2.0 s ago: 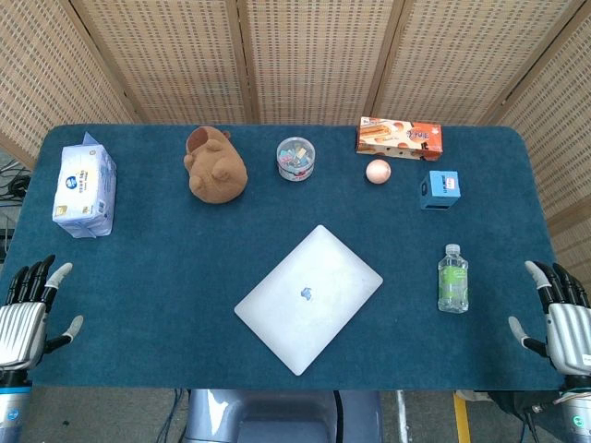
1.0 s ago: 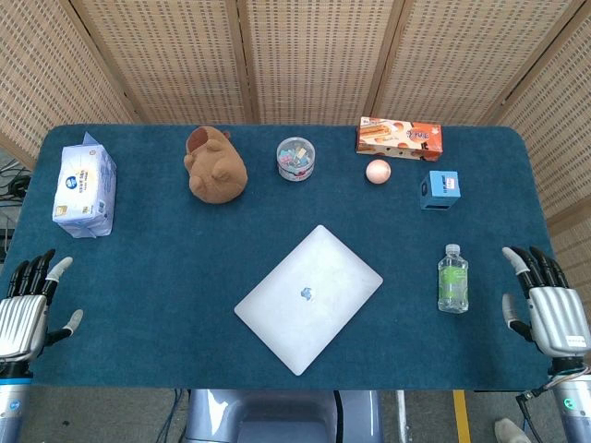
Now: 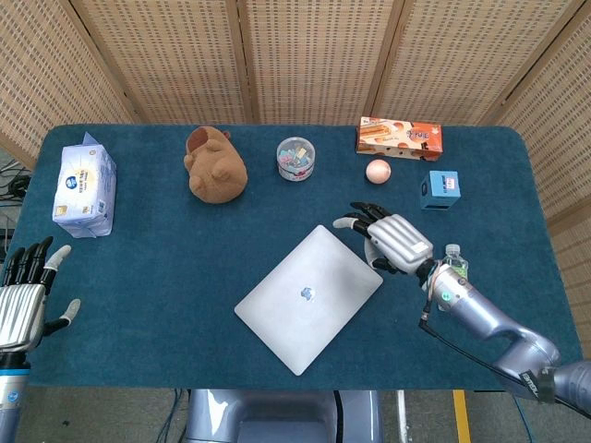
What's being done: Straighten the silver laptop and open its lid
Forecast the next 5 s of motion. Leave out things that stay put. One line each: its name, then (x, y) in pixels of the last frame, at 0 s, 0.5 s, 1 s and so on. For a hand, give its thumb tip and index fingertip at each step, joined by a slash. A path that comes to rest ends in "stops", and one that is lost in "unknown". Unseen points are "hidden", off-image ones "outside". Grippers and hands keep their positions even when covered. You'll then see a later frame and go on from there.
silver laptop: (308, 298) (308, 298) (308, 298) (308, 298) (308, 298) (308, 298) (310, 300) (316, 306) (322, 311) (326, 314) (329, 317)
right robot hand: (367, 241)/(333, 224) (340, 242)/(312, 229) (328, 243)/(302, 234) (321, 241)/(299, 234) (314, 243)/(295, 238) (313, 243)/(295, 238) (316, 242)/(300, 238) (329, 242)/(313, 238) (349, 242)/(333, 237) (365, 245)/(348, 240) (377, 251)/(360, 246)

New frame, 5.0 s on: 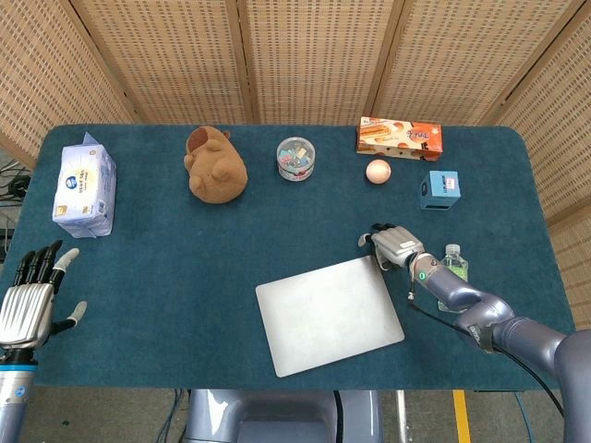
silver laptop: (329, 317) (329, 317) (329, 317) (329, 317) (330, 320) (331, 326) stops
left robot hand: (85, 302)/(78, 249) (88, 302)/(82, 248) (83, 304)/(76, 250) (81, 303)/(74, 250) (83, 302)/(76, 249) (87, 302)/(81, 248) (91, 302)/(87, 248) (93, 302)/(89, 249) (89, 303)/(83, 250) (90, 302)/(85, 249) (105, 301)/(104, 247)
right robot hand: (377, 251)/(360, 246) (384, 256)/(367, 249) (366, 250)/(348, 244) (365, 253)/(348, 248) (371, 261)/(355, 256) (379, 269)/(360, 264) (385, 274)/(366, 268) (385, 273)/(366, 266) (382, 272)/(364, 266) (384, 278)/(365, 273) (389, 270)/(371, 256)

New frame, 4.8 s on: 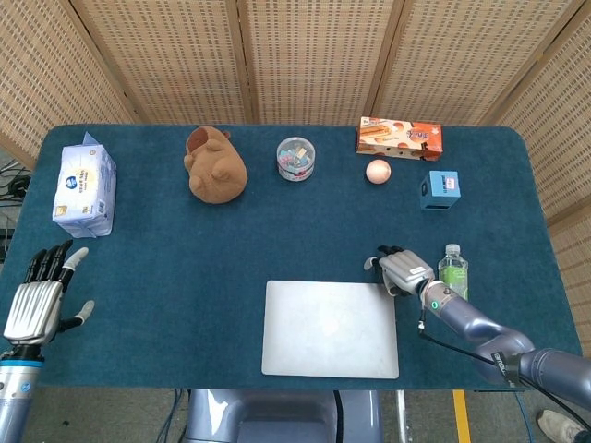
left robot hand: (92, 301)/(88, 248) (124, 300)/(128, 245) (169, 311)/(195, 257) (224, 330)/(262, 282) (262, 359)/(306, 316) (292, 377)/(339, 339) (310, 381)/(359, 347) (325, 383)/(374, 351) (331, 382)/(380, 351) (330, 379)/(379, 346) (332, 370)/(376, 341)
right robot hand: (384, 276)/(366, 269) (396, 261)/(378, 237) (435, 271)/(430, 222) (464, 293)/(466, 244) (468, 295)/(473, 246) (473, 296)/(481, 247) (480, 295)/(490, 246) (485, 295)/(496, 245) (489, 295)/(501, 246) (492, 297)/(506, 248) (491, 298)/(505, 249)

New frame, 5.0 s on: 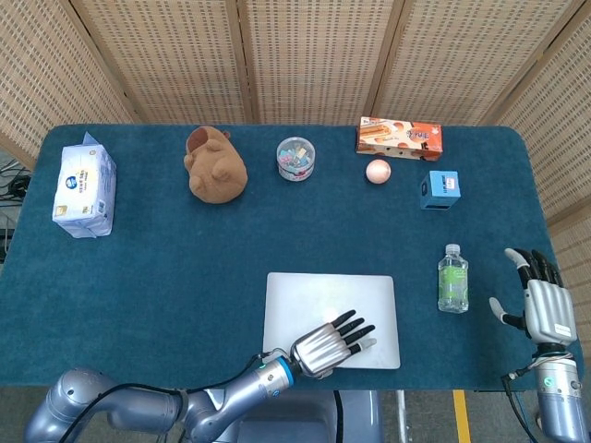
silver laptop: (331, 321) (330, 311) (330, 303) (331, 303) (330, 302) stops
left robot hand: (332, 370)/(376, 341) (331, 352)/(372, 323) (331, 333)/(368, 304) (333, 311)/(366, 281) (329, 305)/(362, 274) (325, 299)/(357, 267) (321, 295)/(353, 262) (318, 292)/(349, 258) (313, 289)/(344, 254) (309, 286)/(339, 250) (305, 282)/(336, 245)
right robot hand: (491, 298)/(505, 249) (490, 299)/(504, 249) (487, 301)/(500, 251) (476, 308)/(483, 258) (452, 324)/(451, 289) (425, 339)/(417, 313) (400, 347)/(390, 322) (390, 350)/(381, 325) (385, 354)/(375, 329) (381, 358)/(370, 333) (378, 362)/(367, 337)

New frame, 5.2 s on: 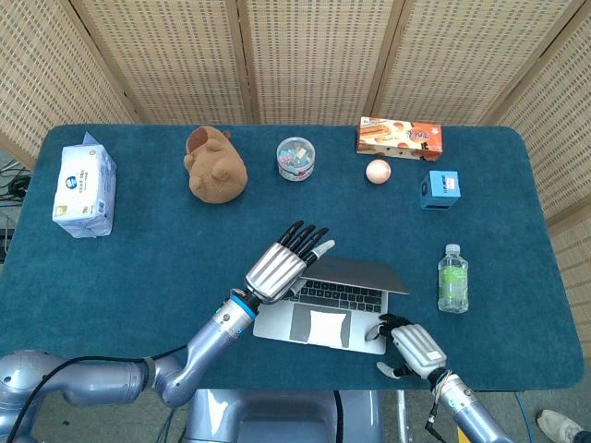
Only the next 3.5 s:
silver laptop: (326, 301) (326, 300) (323, 301) (326, 292) (329, 280) stops
left robot hand: (304, 280)/(334, 242) (303, 272)/(331, 233) (300, 258)/(324, 220) (290, 240)/(310, 201) (272, 220)/(287, 180) (261, 214)/(276, 173) (233, 229)/(246, 184) (159, 258)/(165, 206)
right robot hand: (378, 364)/(367, 339) (380, 362)/(368, 338) (380, 361)/(368, 338) (380, 361)/(368, 338) (380, 360)/(368, 337) (380, 358)/(369, 335) (397, 344)/(388, 318) (443, 318)/(437, 284)

